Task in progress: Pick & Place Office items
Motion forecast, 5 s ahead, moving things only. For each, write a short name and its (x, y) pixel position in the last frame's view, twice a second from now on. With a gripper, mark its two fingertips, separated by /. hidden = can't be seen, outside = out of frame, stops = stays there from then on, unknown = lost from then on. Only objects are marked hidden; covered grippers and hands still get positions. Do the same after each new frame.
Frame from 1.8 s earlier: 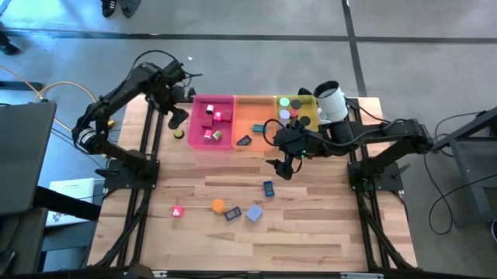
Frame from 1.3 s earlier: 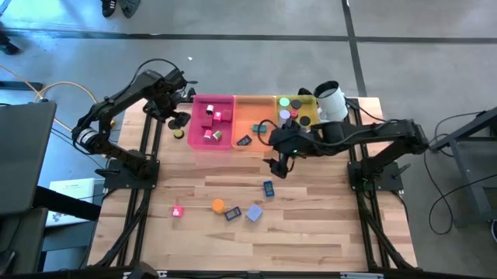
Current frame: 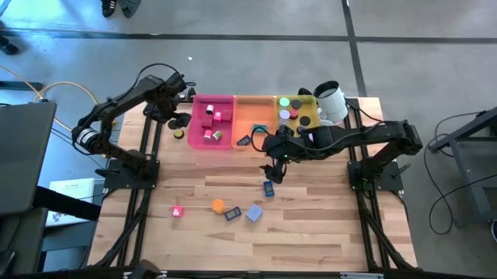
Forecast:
yellow bottle with black cap: (179, 134) (179, 134) (179, 134) (179, 134) (176, 135) (180, 126) (198, 111) (233, 117) (260, 140) (262, 146) (262, 148)
robot's left gripper: (165, 124)/(180, 128) (168, 123)/(182, 127) (167, 125)/(182, 129) (169, 127)/(180, 130) (170, 128)/(178, 130) (163, 122)/(172, 125) (185, 106)/(190, 107) (226, 112)/(226, 117) (251, 138)/(248, 142) (251, 143)/(247, 147) (251, 144)/(248, 148)
robot's right gripper: (260, 166)/(267, 146) (261, 166)/(267, 145) (261, 164)/(267, 144) (261, 163)/(267, 143) (260, 162)/(267, 141) (260, 158)/(267, 137) (261, 136)/(273, 114) (264, 154)/(269, 128) (267, 154)/(275, 126) (259, 151)/(268, 123) (256, 156)/(264, 128)

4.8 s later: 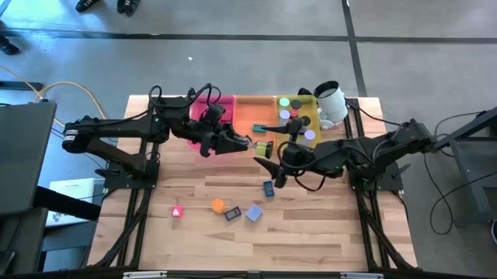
yellow bottle with black cap: (262, 148) (262, 148) (262, 147) (263, 145) (275, 144) (283, 144) hidden hidden hidden hidden hidden
robot's left gripper: (251, 144)/(247, 148) (251, 145)/(248, 149) (251, 144)/(248, 148) (252, 142)/(248, 147) (248, 125)/(247, 130) (242, 123)/(244, 129) (240, 145)/(242, 152) (239, 155)/(239, 164) stops
robot's right gripper: (255, 157)/(262, 129) (253, 156)/(260, 131) (254, 150)/(257, 137) (254, 148)/(258, 136) (260, 154)/(263, 141) (282, 149)/(287, 139) (292, 139)/(298, 132) (294, 131)/(301, 126) (290, 135)/(296, 129) (287, 136)/(293, 129) (285, 137)/(291, 131)

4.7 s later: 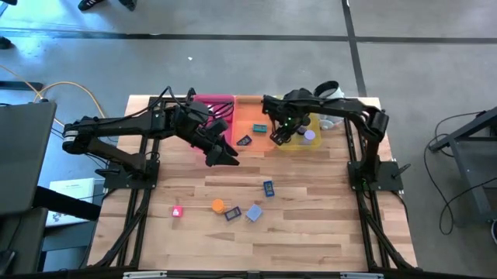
robot's left gripper: (238, 156)/(239, 164) (238, 156)/(239, 164) (238, 156)/(239, 164) (238, 156)/(239, 164) (238, 156)/(238, 165) (238, 155)/(239, 164) (239, 153)/(240, 161) (240, 162)/(241, 172) (234, 185)/(235, 198) (226, 195)/(226, 208) (223, 197)/(222, 212)
robot's right gripper: (287, 136)/(292, 130) (285, 137)/(291, 131) (285, 137)/(291, 131) (290, 143)/(295, 137) (287, 144)/(294, 136) (285, 140)/(293, 130) (281, 135)/(288, 123) (282, 169)/(285, 158) (277, 173)/(287, 163) (267, 182)/(278, 174) (263, 189)/(275, 182)

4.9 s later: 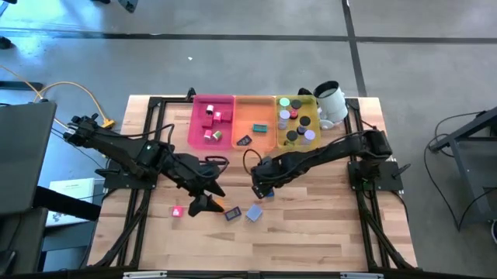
robot's left gripper: (224, 197)/(223, 212) (221, 200)/(219, 216) (215, 210)/(212, 226) (214, 210)/(211, 227) (224, 190)/(225, 205) (229, 173)/(233, 186) (228, 164)/(235, 176) (229, 151)/(236, 164) (224, 143)/(232, 155) stops
robot's right gripper: (263, 188)/(275, 181) (264, 189)/(276, 182) (267, 190)/(273, 186) (272, 186)/(277, 183) (268, 154)/(273, 149) (270, 117)/(274, 112) (264, 115)/(268, 110) (255, 115)/(258, 110) (255, 118)/(258, 114) stops

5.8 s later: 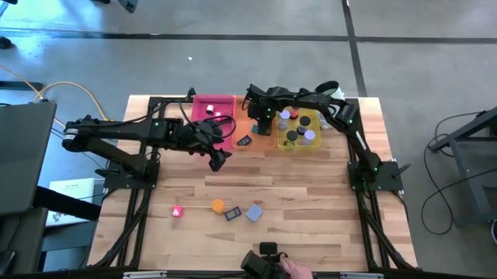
robot's left gripper: (224, 141)/(231, 154) (223, 139)/(231, 152) (223, 137)/(230, 150) (200, 159)/(206, 171) (178, 173)/(190, 182) (162, 187)/(177, 192) (166, 203)/(180, 206) (169, 208)/(183, 212) (170, 211)/(184, 216) stops
robot's right gripper: (262, 125)/(262, 120) (261, 127)/(262, 114) (257, 112)/(259, 97) (261, 114)/(266, 97) (259, 131)/(263, 115) (255, 152)/(258, 136) (248, 171)/(251, 154) stops

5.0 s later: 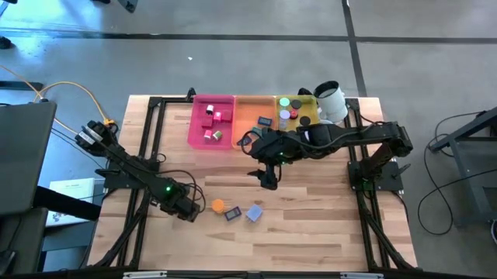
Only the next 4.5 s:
small pink block: hidden hidden hidden (214, 131) hidden hidden hidden hidden hidden (197, 130)
robot's left gripper: (174, 213)/(180, 216) (177, 205)/(184, 207) (197, 175)/(202, 175) (210, 141)/(215, 141) (206, 128)/(211, 127) (193, 135)/(199, 135) (193, 140)/(199, 141) (192, 142)/(199, 143) (192, 136)/(199, 137) (193, 132)/(200, 133)
robot's right gripper: (248, 174)/(250, 155) (250, 174)/(249, 155) (271, 161)/(271, 142) (284, 153)/(285, 134) (290, 136)/(296, 117) (291, 124)/(298, 106) (290, 128)/(296, 110) (289, 127)/(294, 109) stops

